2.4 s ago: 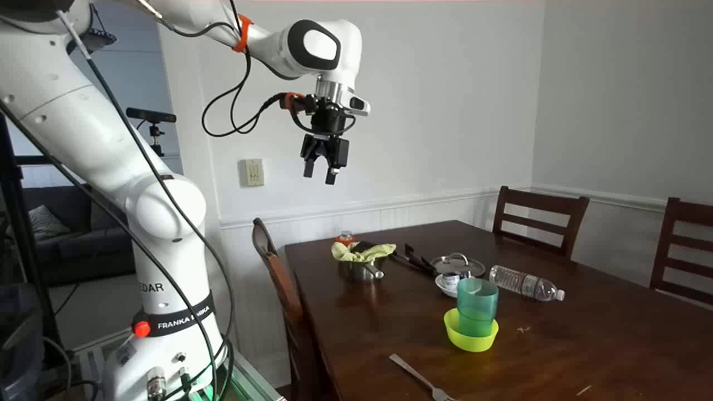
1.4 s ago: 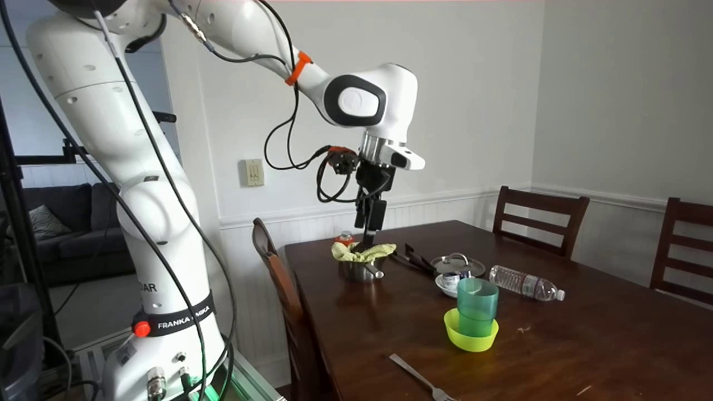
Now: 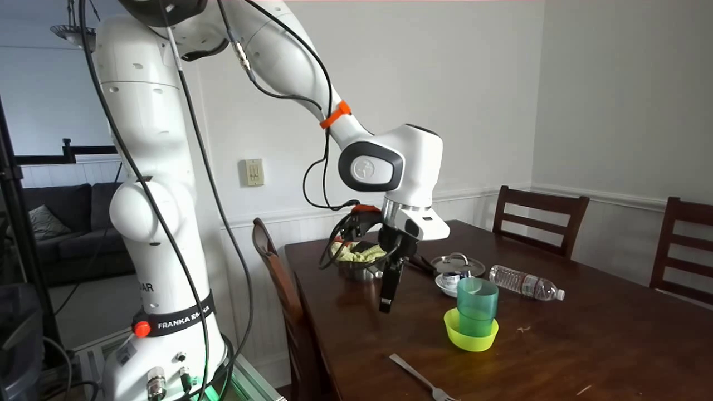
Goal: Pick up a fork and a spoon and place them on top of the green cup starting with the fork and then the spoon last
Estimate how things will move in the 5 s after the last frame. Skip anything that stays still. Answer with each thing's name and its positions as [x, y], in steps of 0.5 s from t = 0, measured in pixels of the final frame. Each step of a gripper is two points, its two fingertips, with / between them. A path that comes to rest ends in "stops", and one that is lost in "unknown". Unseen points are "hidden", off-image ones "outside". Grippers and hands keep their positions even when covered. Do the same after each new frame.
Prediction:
grey fork: [428, 383] [428, 383] [428, 383] [428, 383] [428, 383] [425, 385] [426, 384] [434, 355] [442, 328] [448, 308] [468, 290]
gripper: [385, 311]/[391, 289] [384, 345]/[399, 320] [394, 367]/[415, 341] [403, 385]/[425, 358] [405, 395]/[425, 371] [413, 392]/[421, 382] [420, 390]/[423, 387] [425, 376]/[428, 372] [435, 328]/[437, 325] [437, 315]/[439, 312] [461, 294]/[462, 291]

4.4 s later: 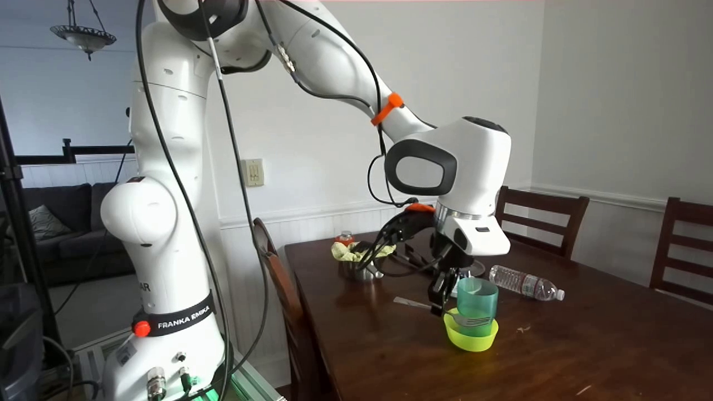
grey fork: [444, 312] [464, 293] [474, 284] [479, 287] [484, 285] [485, 286] [487, 288] [492, 291] [497, 294] stops
gripper: [437, 315]/[439, 312] [452, 301]/[453, 298] [471, 285]/[472, 282] [474, 291]/[475, 288] [479, 288]/[480, 285] [481, 289]/[482, 287] [480, 291]/[481, 289] [480, 293]/[483, 287] [478, 297]/[485, 282] stops

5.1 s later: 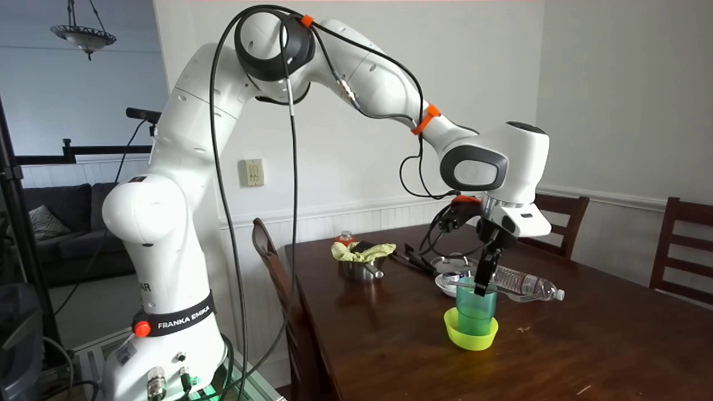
grey spoon: hidden hidden hidden hidden hidden hidden hidden hidden hidden [533, 400] [545, 369]
gripper: [480, 295]/[488, 276] [491, 295]/[502, 274] [506, 327]/[527, 302] [505, 340]/[529, 314] outside/[541, 381] outside outside outside outside outside [553, 386]/[555, 384]

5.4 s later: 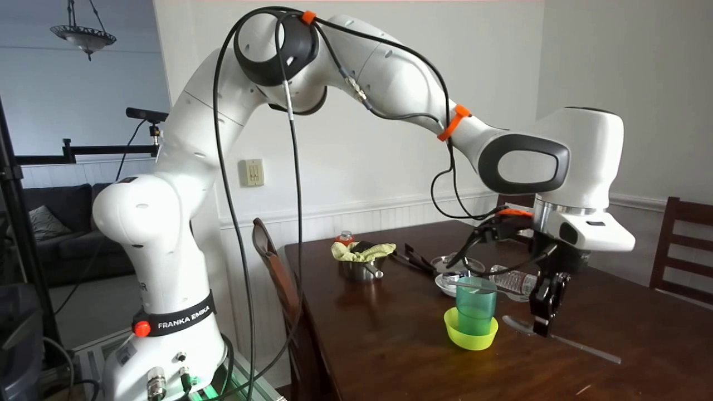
grey spoon: [557, 339] [519, 295] [490, 278] [479, 277] [470, 277] [467, 278] [467, 278] [467, 278] [467, 279] [466, 281] [452, 288]
gripper: [542, 336]/[543, 335] [511, 294]/[511, 293] [486, 279]/[486, 278] [473, 275]/[473, 274] [467, 276]/[468, 275] [464, 279]/[465, 278] stops

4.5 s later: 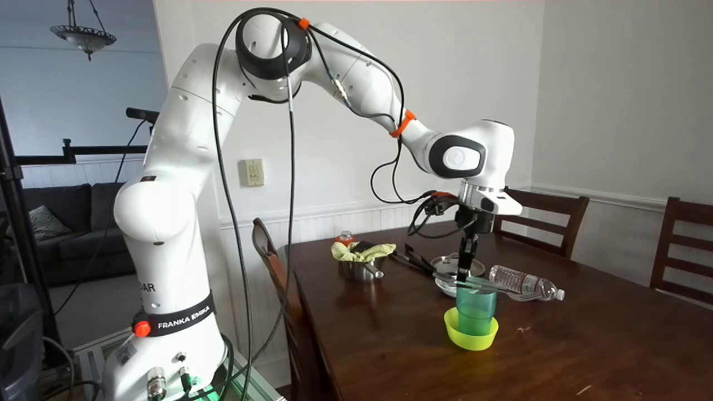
grey spoon: [466, 281] [450, 290] [408, 320] [408, 321] [408, 321] [408, 321] [409, 321] [411, 320] [414, 319] [419, 304] [425, 287]
gripper: [462, 281]/[462, 279] [461, 284]/[464, 274] [462, 283]/[465, 269] [448, 281]/[453, 268] [420, 287]/[431, 272] [411, 307]/[426, 290] [400, 324]/[417, 308] [403, 325]/[412, 317] [413, 321]/[415, 319] [422, 311]/[424, 309] [426, 287]/[428, 285]

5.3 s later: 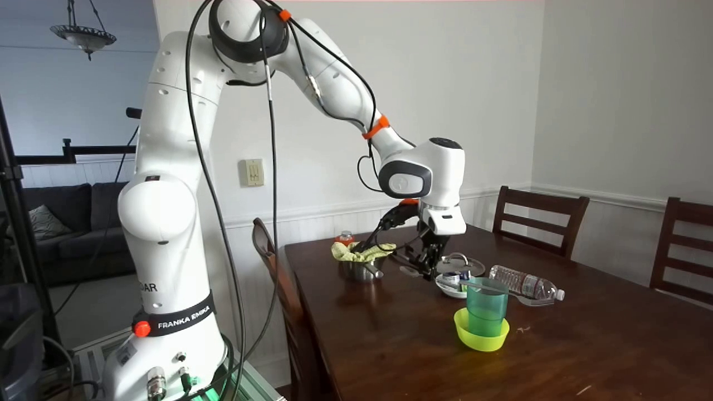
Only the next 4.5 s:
grey spoon: [428, 277] [429, 263] [446, 250] [462, 247] [465, 250] [470, 252] [476, 263] [480, 272] [481, 277] [483, 282]
gripper: [428, 280]/[429, 278] [429, 265]/[431, 263] [445, 249]/[447, 247] [465, 250]/[466, 248] [461, 252]/[462, 250] [470, 254]/[471, 252] [478, 267]/[479, 265] [482, 276]/[483, 274] [483, 280]/[484, 278] [484, 281]/[485, 279]

